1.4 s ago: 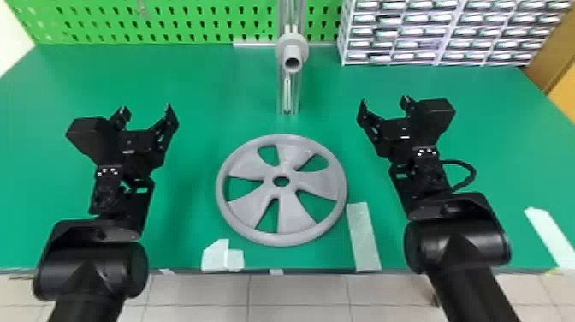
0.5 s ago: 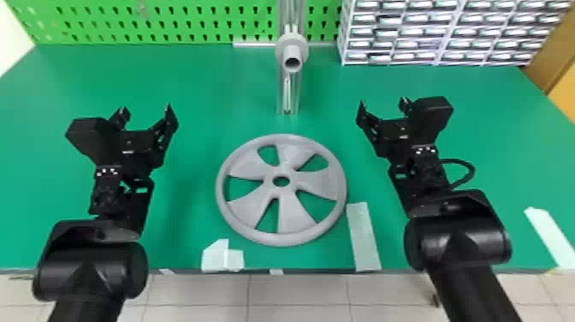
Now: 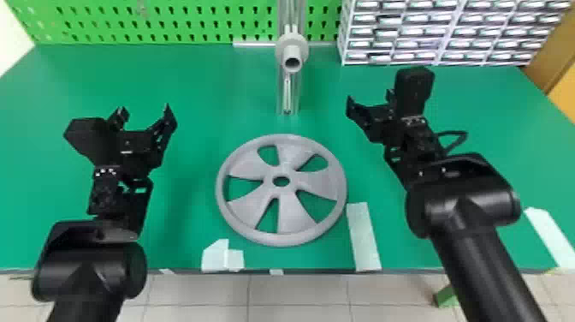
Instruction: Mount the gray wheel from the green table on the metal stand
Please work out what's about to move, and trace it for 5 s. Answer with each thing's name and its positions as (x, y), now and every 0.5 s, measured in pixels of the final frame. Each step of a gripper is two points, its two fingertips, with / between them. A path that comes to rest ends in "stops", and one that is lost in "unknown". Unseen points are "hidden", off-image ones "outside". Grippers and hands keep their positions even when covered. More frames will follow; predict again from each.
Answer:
robot's left gripper: (125, 104)/(165, 102) (125, 104)/(166, 102) (127, 104)/(167, 103) (130, 105)/(170, 103) (130, 105)/(170, 104) (130, 105)/(170, 105) (130, 106)/(171, 106) (133, 104)/(173, 105) (134, 103)/(175, 104) (139, 101)/(179, 103) (139, 97)/(179, 99)
robot's right gripper: (352, 93)/(388, 87) (338, 89)/(370, 79) (334, 89)/(363, 77) (333, 99)/(360, 86) (330, 109)/(357, 95) (334, 124)/(361, 109) (332, 134)/(359, 118) (327, 135)/(354, 119) (325, 144)/(351, 127) (320, 144)/(345, 126) (319, 148)/(344, 131)

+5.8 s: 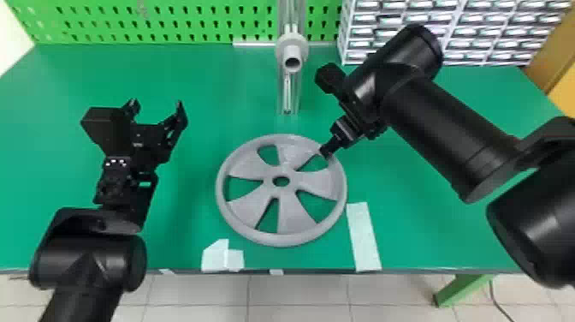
robot's right gripper: (325, 154)/(350, 137) (322, 152)/(347, 135) (325, 150)/(350, 132) (326, 152)/(351, 135) (322, 153)/(347, 136) (318, 157)/(343, 140) (318, 159)/(342, 141) (318, 161)/(342, 144) (319, 161)/(340, 146) (322, 159)/(336, 149) (323, 157)/(332, 151)

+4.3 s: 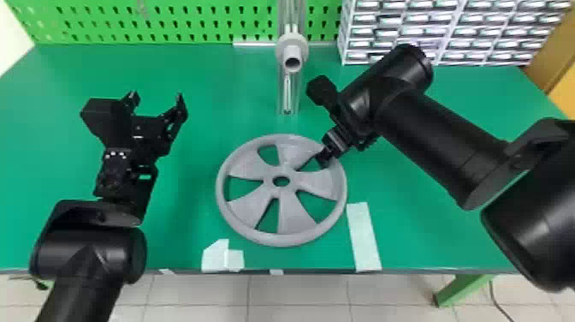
gray five-spoke wheel: (281, 188) (283, 188) (284, 187) (282, 184) (279, 183) (262, 185) (252, 179) (261, 168) (264, 161) (266, 159) (271, 155)
robot's left gripper: (138, 88)/(179, 91) (136, 89)/(178, 91) (135, 88)/(176, 91) (134, 88)/(175, 90) (131, 86)/(173, 88) (120, 87)/(163, 88) (113, 88)/(156, 88) (100, 90)/(144, 88) (92, 97)/(139, 94) (93, 100)/(142, 94) (84, 95)/(136, 87)
robot's right gripper: (321, 160)/(338, 148) (322, 158)/(334, 149) (325, 155)/(331, 151) (324, 152)/(327, 150) (320, 152)/(323, 150) (303, 152)/(306, 150) (294, 142)/(298, 140) (307, 135)/(310, 133) (317, 132)/(321, 130) (316, 135)/(320, 133) (328, 124)/(332, 123)

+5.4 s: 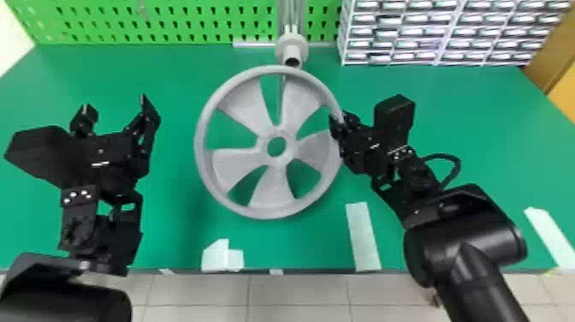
gray five-spoke wheel: (271, 142) (274, 124) (281, 105) (285, 90) (282, 82) (278, 81) (274, 81) (274, 80) (275, 80) (274, 78) (277, 72)
robot's left gripper: (90, 101)/(141, 93) (105, 108)/(154, 101) (124, 111)/(172, 106) (141, 119)/(185, 117) (159, 132)/(199, 133) (187, 129)/(223, 131) (192, 128)/(228, 130) (202, 117)/(234, 119) (215, 110)/(235, 111) (220, 107)/(232, 107) (222, 89)/(234, 89)
robot's right gripper: (334, 112)/(339, 110) (344, 95)/(349, 94) (359, 82)/(365, 81) (364, 74)/(370, 74) (365, 68)/(371, 67) (357, 69)/(363, 68) (357, 70)/(363, 70) (359, 71)/(365, 70) stops

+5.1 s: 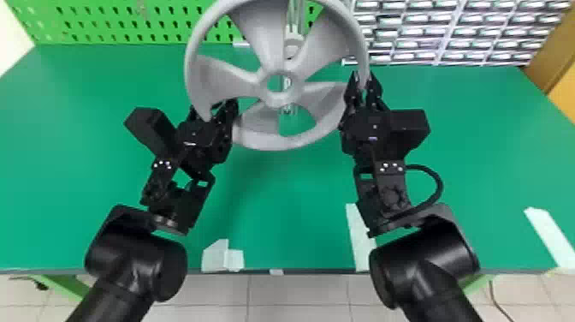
gray five-spoke wheel: (278, 70) (279, 67) (287, 63) (289, 60) (291, 56) stops
robot's left gripper: (222, 86)/(234, 87) (222, 80)/(234, 81) (227, 72)/(239, 73) (224, 70)/(236, 71) (223, 63)/(235, 64) (224, 62)/(236, 63) (225, 64)/(237, 64) (228, 65)/(240, 66) (229, 65)/(242, 65) (228, 60)/(240, 61) (225, 56)/(238, 57)
robot's right gripper: (361, 68)/(367, 68) (365, 67)/(371, 67) (372, 69)/(379, 69) (377, 68)/(383, 69) (375, 62)/(382, 62) (372, 62)/(379, 62) stops

